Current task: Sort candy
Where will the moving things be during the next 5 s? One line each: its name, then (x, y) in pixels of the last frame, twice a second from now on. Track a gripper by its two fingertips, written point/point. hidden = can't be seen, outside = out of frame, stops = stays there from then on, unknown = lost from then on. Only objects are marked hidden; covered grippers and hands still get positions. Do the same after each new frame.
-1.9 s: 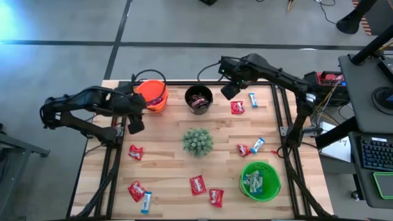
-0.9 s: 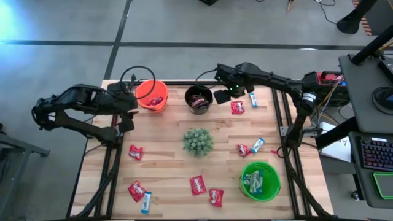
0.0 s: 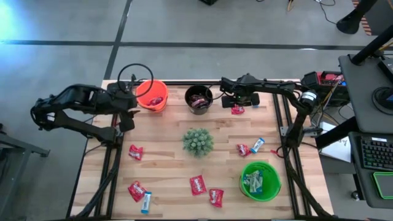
red candy packet: (237, 107) (237, 107) (237, 107) (238, 107) (239, 107) (235, 106) (215, 96) (196, 101) (190, 100) stops
robot's left gripper: (138, 103)/(140, 110) (139, 103)/(141, 111) (139, 103)/(140, 111) (139, 102)/(140, 109) (137, 103)/(139, 110) (143, 107)/(144, 114) (156, 100)/(157, 108) (163, 92)/(166, 98) (175, 97)/(179, 102) (183, 99)/(187, 104) (186, 99)/(189, 105)
robot's right gripper: (235, 106)/(242, 105) (235, 105)/(242, 106) (235, 106)/(242, 107) (239, 107)/(240, 107) (239, 106)/(239, 106) (237, 104)/(237, 104) (214, 97)/(214, 97) (196, 100)/(196, 100) (189, 100)/(189, 100) stops

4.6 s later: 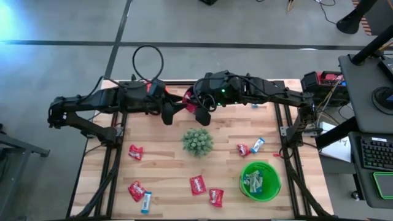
red candy packet: (190, 102) (190, 103) (190, 104) (190, 103) (176, 98) (157, 90) (144, 83) (147, 84) (157, 97) stops
robot's left gripper: (184, 98)/(187, 104) (186, 99)/(189, 105) (187, 100)/(187, 100) (187, 100)/(187, 100) (175, 95)/(175, 95) (158, 87)/(158, 87) (144, 82)/(144, 82) (145, 80)/(145, 80) (148, 79)/(150, 83) (143, 77)/(146, 81) (140, 76)/(144, 81)
robot's right gripper: (188, 101)/(189, 101) (188, 103)/(188, 103) (189, 104)/(189, 104) (189, 107)/(190, 102) (203, 109)/(205, 101) (221, 109)/(222, 102) (221, 107)/(223, 100) (221, 98)/(225, 93) (221, 98)/(225, 93) (224, 101)/(228, 97) (231, 117)/(236, 113)

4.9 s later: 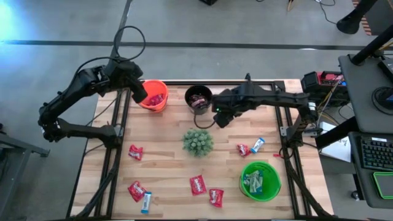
robot's left gripper: (140, 76)/(144, 81) (141, 76)/(144, 81) (141, 76)/(144, 81) (139, 79)/(142, 83) (134, 84)/(138, 88) stops
robot's right gripper: (228, 114)/(233, 110) (241, 125)/(247, 122) (245, 128)/(251, 124) (243, 122)/(247, 116) (249, 127)/(254, 122) (242, 134)/(248, 131) (241, 142)/(247, 140) (241, 147)/(247, 145) (242, 150)/(248, 148) (242, 150)/(242, 150) (230, 139)/(230, 139)

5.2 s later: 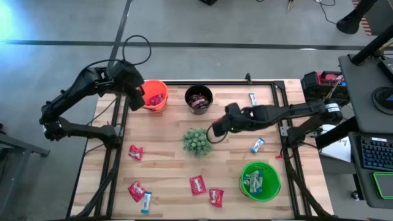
red candy packet: (220, 123) (208, 100) (202, 90) (199, 88) (198, 87) (196, 88) (194, 89) (194, 88) (195, 89) (192, 88) (177, 89)
robot's left gripper: (139, 87)/(142, 92) (163, 84)/(164, 90) (181, 82)/(182, 87) (194, 85)/(193, 90) (194, 85)/(194, 89) (194, 83)/(194, 87) (195, 85)/(194, 89) (195, 87)/(195, 88) (195, 88)/(195, 88) (193, 86)/(193, 86) (177, 89)/(177, 89)
robot's right gripper: (222, 124)/(222, 124) (211, 102)/(211, 102) (204, 89)/(204, 89) (201, 87)/(201, 87) (198, 85)/(198, 85) (196, 91)/(196, 91) (196, 89)/(196, 89) (195, 90)/(195, 90) (194, 93)/(196, 91) (218, 99)/(221, 94) (237, 96)/(240, 92)

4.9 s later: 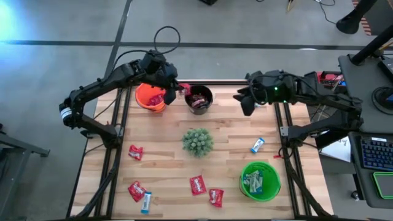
red candy packet: (184, 89) (158, 88) (154, 87) (155, 94) (156, 99) stops
robot's left gripper: (184, 87)/(184, 87) (160, 88)/(160, 88) (150, 86)/(150, 87) (146, 86)/(147, 88) (145, 90)/(148, 94) (139, 107)/(141, 111) (135, 126)/(138, 128) (130, 149)/(135, 152) (139, 166)/(144, 168) (140, 181)/(146, 181) (142, 197)/(147, 198)
robot's right gripper: (233, 97)/(236, 92) (238, 98)/(242, 94) (235, 103)/(238, 98) (235, 104)/(238, 98) (234, 104)/(238, 99) (234, 104)/(238, 100) (233, 104)/(237, 100) (233, 104)/(237, 100) (233, 112)/(236, 107) (234, 116)/(237, 111) (234, 127)/(237, 122)

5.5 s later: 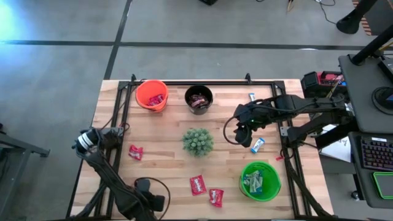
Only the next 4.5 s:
blue and white candy bar: hidden hidden hidden (146, 202) hidden hidden hidden hidden (174, 167) (183, 150)
robot's left gripper: (143, 201)/(148, 201) (142, 203)/(148, 204) (143, 205)/(148, 206) (140, 207)/(146, 209) (142, 207)/(149, 208) (143, 206)/(149, 207) (146, 206)/(146, 206) (151, 195)/(151, 195) (167, 179)/(167, 179) (182, 154)/(182, 154)
robot's right gripper: (235, 132)/(237, 127) (235, 132)/(237, 127) (235, 132)/(237, 127) (235, 135)/(237, 130) (236, 138)/(238, 132) (236, 138)/(238, 133) (236, 138)/(238, 133) (229, 140)/(230, 135) (213, 142)/(214, 136) (206, 147)/(206, 139)

